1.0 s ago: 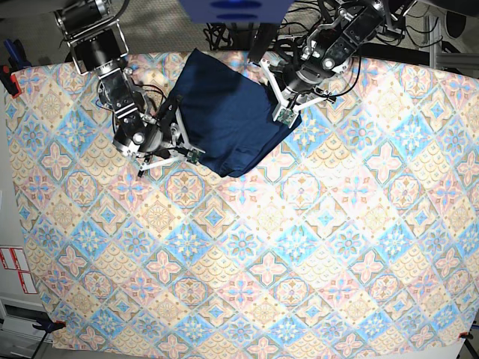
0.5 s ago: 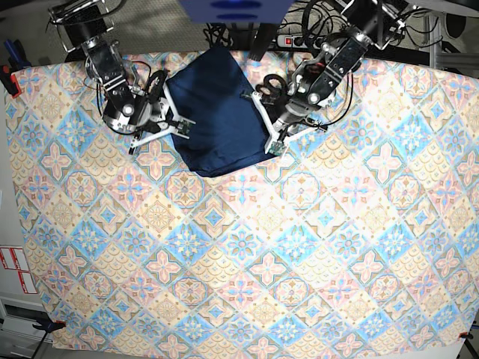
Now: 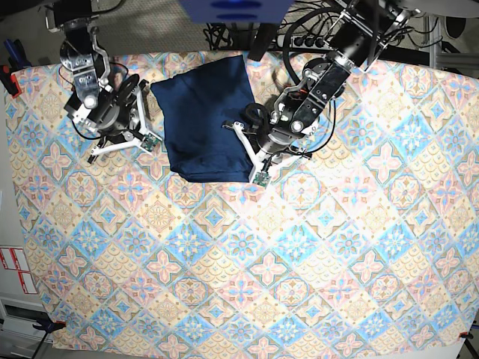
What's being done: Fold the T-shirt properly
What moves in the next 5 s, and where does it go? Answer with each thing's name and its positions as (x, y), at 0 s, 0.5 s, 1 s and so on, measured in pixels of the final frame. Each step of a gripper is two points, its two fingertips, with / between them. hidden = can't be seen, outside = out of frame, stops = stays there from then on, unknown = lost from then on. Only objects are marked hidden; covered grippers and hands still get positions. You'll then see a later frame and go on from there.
navy blue T-shirt: (207, 122) (211, 123) (215, 123) (218, 126) (186, 142) (150, 156) (143, 158) (143, 156) (143, 158) (144, 161) (146, 165)
robot's left gripper: (245, 151)/(245, 151) (319, 145)/(319, 145) (338, 139)/(338, 139) (328, 145)/(328, 145) (329, 146)/(329, 146) (328, 146)/(328, 146) (329, 146)/(329, 146) (328, 152)/(328, 152) (327, 150)/(327, 150) (327, 153)/(327, 153) (327, 154)/(327, 154)
robot's right gripper: (127, 130)/(127, 130) (195, 115)/(195, 116) (232, 124)/(232, 124) (233, 111)/(233, 111) (180, 140)/(180, 140) (139, 158)/(139, 158) (149, 154)/(149, 154) (155, 115)/(155, 115) (122, 124)/(122, 124) (117, 97)/(117, 97) (117, 95)/(117, 95)

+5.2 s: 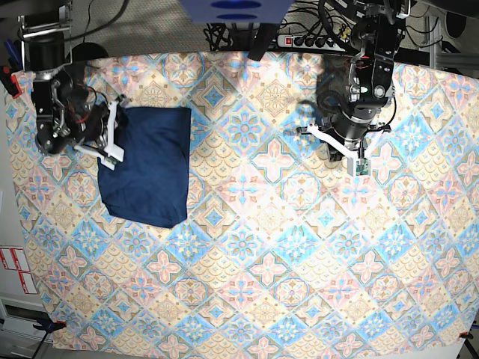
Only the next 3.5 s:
navy blue T-shirt: (146, 166) (143, 174) stops
robot's left gripper: (326, 153)/(326, 153) (326, 153)/(326, 153) (326, 143)/(326, 143) (326, 78)/(326, 78) (321, 4)/(321, 4) outside outside (321, 15)/(321, 15)
robot's right gripper: (115, 113)/(115, 113) (104, 130)/(104, 130) (72, 123)/(72, 123) (40, 55)/(40, 55) outside outside outside (193, 3)/(193, 3)

